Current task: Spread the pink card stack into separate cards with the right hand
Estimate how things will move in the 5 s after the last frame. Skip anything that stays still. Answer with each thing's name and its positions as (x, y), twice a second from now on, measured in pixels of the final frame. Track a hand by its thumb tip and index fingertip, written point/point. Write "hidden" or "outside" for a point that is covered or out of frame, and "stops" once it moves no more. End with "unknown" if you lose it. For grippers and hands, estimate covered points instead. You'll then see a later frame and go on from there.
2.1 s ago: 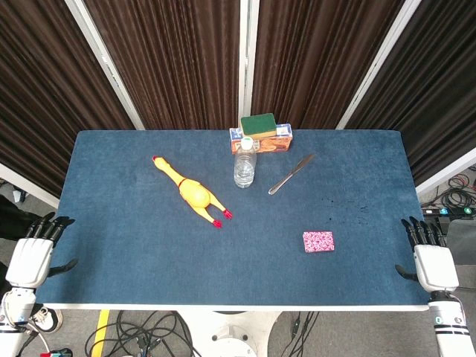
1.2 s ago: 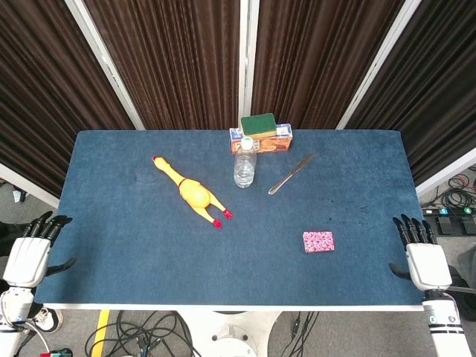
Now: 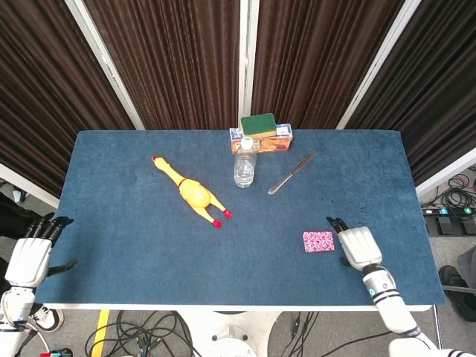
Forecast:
pink patterned card: (318, 241) (318, 241) (318, 241) (318, 241) (318, 241) (318, 241) (318, 241) (318, 241) (317, 239) (307, 230) (291, 219)
right robot hand: (340, 258)/(326, 217) (327, 254)/(315, 222) (322, 252)/(310, 224) (320, 252)/(309, 226) (320, 252)/(310, 227) (321, 252)/(310, 226) (320, 252)/(310, 227) (320, 252)/(310, 226) (319, 250)/(309, 224) (311, 242)/(299, 215) (294, 230)/(281, 203)

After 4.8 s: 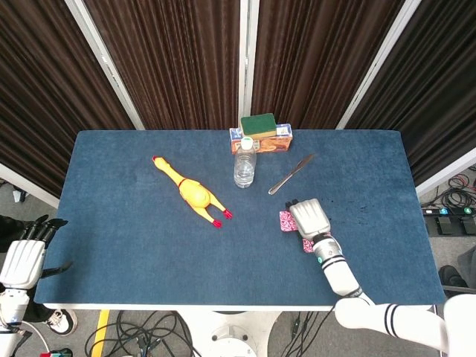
pink patterned card: (295, 220) (283, 216) stops
right robot hand: (299, 232)/(286, 205) (286, 228)/(274, 201) (286, 229)/(273, 203) (286, 228)/(271, 200) (310, 237)/(295, 207) (325, 251)/(309, 225) (323, 253)/(309, 225) stops

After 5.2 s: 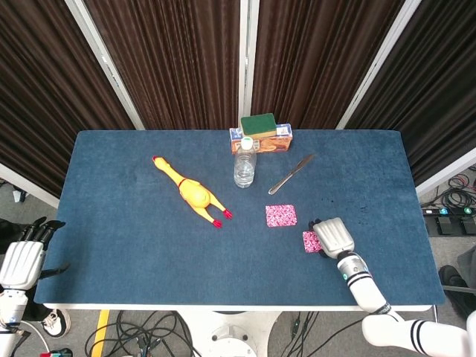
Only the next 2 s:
pink patterned card: (318, 240) (324, 226) (326, 214) (319, 213) (318, 213)
right robot hand: (321, 251)/(309, 225) (326, 239)/(316, 211) (328, 228)/(317, 199) (322, 226)/(309, 197) (322, 227)/(307, 195)

